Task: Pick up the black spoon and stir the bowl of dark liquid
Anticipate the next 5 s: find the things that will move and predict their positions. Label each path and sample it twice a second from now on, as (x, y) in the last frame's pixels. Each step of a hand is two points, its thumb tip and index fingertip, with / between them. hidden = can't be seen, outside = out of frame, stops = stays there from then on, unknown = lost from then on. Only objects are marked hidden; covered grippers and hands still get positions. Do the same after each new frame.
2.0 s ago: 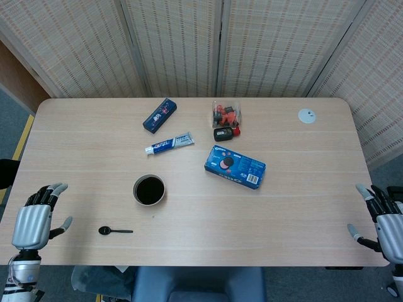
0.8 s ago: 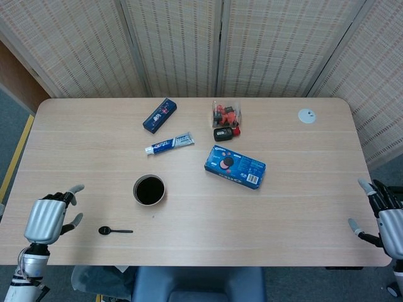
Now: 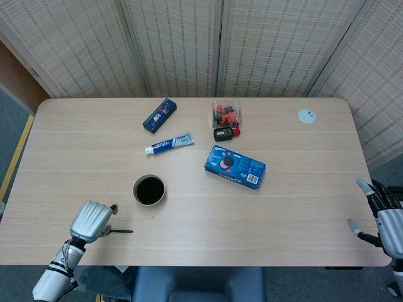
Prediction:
black spoon: (115, 231) (115, 231) (115, 231) (115, 231) (115, 231) (115, 231) (115, 231) (116, 231) (117, 229) (117, 227) (117, 217)
left robot hand: (110, 226)/(115, 213) (118, 232)/(124, 220) (122, 234)/(126, 225) (124, 235)/(128, 227) (125, 235)/(128, 228) (125, 234)/(129, 229) (126, 234)/(129, 230) (127, 234)/(130, 230) (127, 235)/(130, 230) (128, 234)/(131, 229) (128, 220)/(126, 219)
right robot hand: (349, 219)/(358, 179) (349, 219)/(358, 179) (351, 219)/(360, 180) (353, 220)/(362, 181) (354, 220)/(363, 181) (355, 220)/(364, 181) (355, 220)/(365, 181) stops

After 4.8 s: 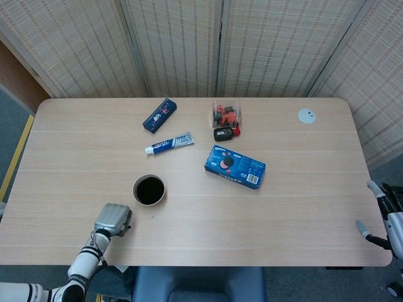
black spoon: (117, 222) (118, 209) (135, 199) (149, 192) (152, 188) (148, 191) (150, 191) (150, 191) (149, 192) (152, 192) (150, 194)
left robot hand: (128, 228)/(127, 226) (129, 208)/(125, 209) (145, 201)/(140, 200) (161, 191)/(156, 191) (164, 186)/(159, 186) (159, 189)/(154, 189) (161, 189)/(156, 189) (161, 189)/(156, 189) (159, 191)/(154, 191) (163, 191)/(159, 190) (159, 195)/(155, 194)

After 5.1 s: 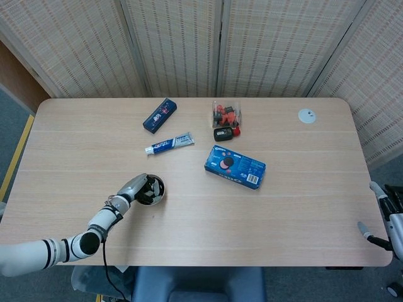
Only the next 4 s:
black spoon: (152, 196) (157, 189) (149, 191) (156, 194) (152, 189) (149, 194) (155, 194) stops
left robot hand: (161, 196)/(157, 195) (169, 188)/(164, 187) (160, 190)/(156, 189) (167, 194)/(163, 193) (163, 189)/(159, 187) (157, 195)/(153, 191) (152, 196)/(152, 176) (128, 187)/(128, 162) (89, 190)/(87, 165)

